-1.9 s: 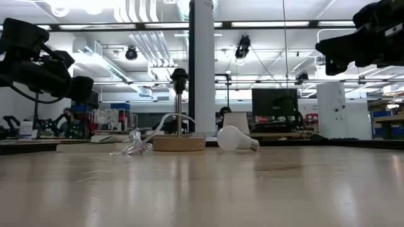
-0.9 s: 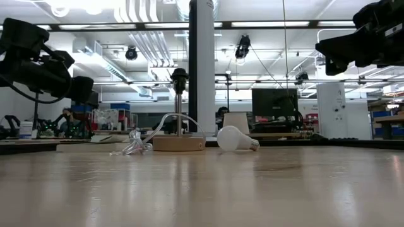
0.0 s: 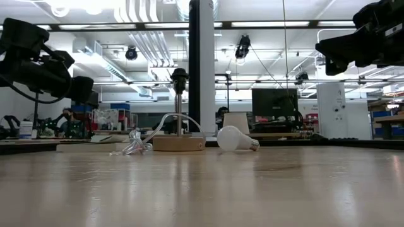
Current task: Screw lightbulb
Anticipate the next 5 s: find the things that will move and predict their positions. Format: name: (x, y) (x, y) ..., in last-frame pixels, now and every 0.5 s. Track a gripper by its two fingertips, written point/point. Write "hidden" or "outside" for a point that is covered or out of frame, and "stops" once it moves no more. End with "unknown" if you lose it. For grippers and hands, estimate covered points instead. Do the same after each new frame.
robot's left gripper: (85, 94)/(85, 94) (85, 94)/(85, 94) (85, 94)/(85, 94) (105, 80)/(105, 80) (101, 39)/(101, 39) (111, 47)/(111, 47) (111, 11)/(111, 11) (141, 47)/(141, 47) (138, 82)/(139, 80) (140, 100)/(143, 94) (140, 100)/(143, 95)
robot's right gripper: (320, 45)/(317, 47) (321, 45)/(316, 48) (320, 41)/(317, 43) (306, 40)/(304, 43) (279, 26)/(279, 27) (248, 62)/(248, 62) (240, 74)/(239, 73) (244, 79)/(244, 79) (254, 94)/(254, 93) (254, 114)/(253, 115) (244, 142)/(242, 138)

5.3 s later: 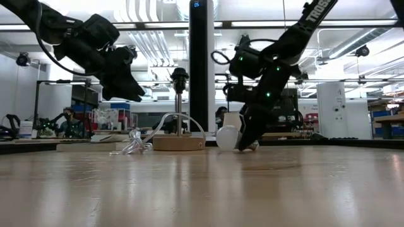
white light bulb: (236, 139) (224, 93) (212, 54) (199, 32) (186, 42) (180, 53) (179, 55) (180, 55) (181, 57) stops
robot's left gripper: (140, 100)/(143, 95) (145, 93)/(148, 87) (155, 56)/(157, 48) (155, 38)/(156, 28) (161, 37)/(162, 28) (160, 45)/(163, 37) (167, 53)/(171, 46) (167, 51)/(171, 44) (168, 52)/(172, 46) (168, 53)/(172, 47) (161, 44)/(165, 39)
robot's right gripper: (241, 149)/(239, 145) (241, 138)/(240, 137) (208, 50)/(208, 53) (193, 39)/(194, 43) (178, 50)/(180, 54) (174, 60)/(175, 64) (172, 62)/(176, 67) (169, 66)/(173, 70) (170, 67)/(175, 71) (174, 67)/(179, 71) (183, 67)/(188, 70)

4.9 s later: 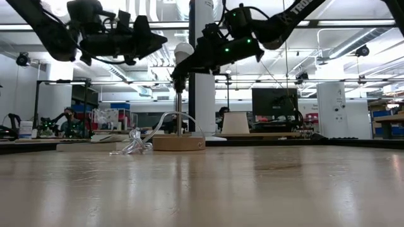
white light bulb: (183, 57) (183, 56) (183, 56) (184, 56) (185, 55) (182, 51) (179, 53) (178, 52) (178, 52) stops
robot's left gripper: (163, 46)/(167, 40) (157, 46)/(159, 45) (167, 49)/(167, 49) (174, 48)/(174, 48) (175, 54)/(175, 54) (174, 57)/(174, 57) (173, 58)/(173, 58) (161, 60)/(161, 60) (164, 49)/(164, 49) (167, 49)/(167, 49) (168, 45)/(168, 45)
robot's right gripper: (181, 66)/(186, 69) (207, 66)/(211, 67) (201, 54)/(201, 54) (200, 51)/(200, 51) (194, 58)/(194, 58) (193, 53)/(193, 53) (193, 54)/(193, 54) (194, 55)/(194, 55) (191, 51)/(191, 51) (190, 48)/(190, 48) (190, 47)/(190, 47)

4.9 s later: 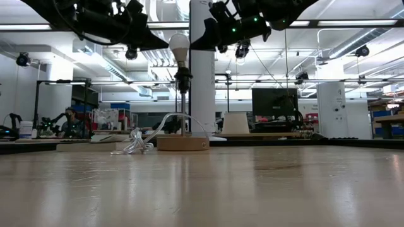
white light bulb: (180, 49) (180, 49) (182, 50) (184, 50) (183, 52) (182, 53) (181, 54) (182, 54) (183, 55) stops
robot's left gripper: (167, 46)/(167, 46) (167, 45)/(167, 45) (172, 50)/(172, 50) (172, 49)/(172, 49) (173, 48)/(173, 48) (165, 44)/(165, 44) (167, 49)/(167, 49) (169, 45)/(169, 45) (174, 46)/(174, 46) (177, 44)/(177, 44) (178, 43)/(178, 43)
robot's right gripper: (189, 46)/(189, 46) (190, 48)/(190, 48) (191, 52)/(191, 52) (192, 54)/(192, 54) (192, 55)/(192, 55) (202, 60)/(202, 60) (194, 52)/(194, 52) (192, 51)/(192, 51) (193, 52)/(193, 52) stops

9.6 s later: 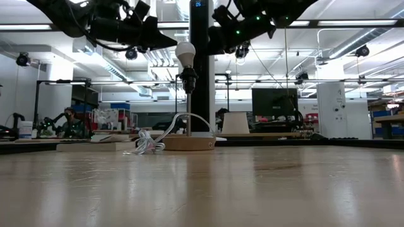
robot's left gripper: (176, 43)/(176, 43) (173, 42)/(173, 42) (175, 47)/(175, 47) (167, 46)/(167, 46) (173, 50)/(174, 50) (177, 48)/(177, 48) (177, 48)/(177, 48) (177, 49)/(177, 49) (175, 46)/(175, 46) (178, 50)/(178, 50) (177, 52)/(177, 52)

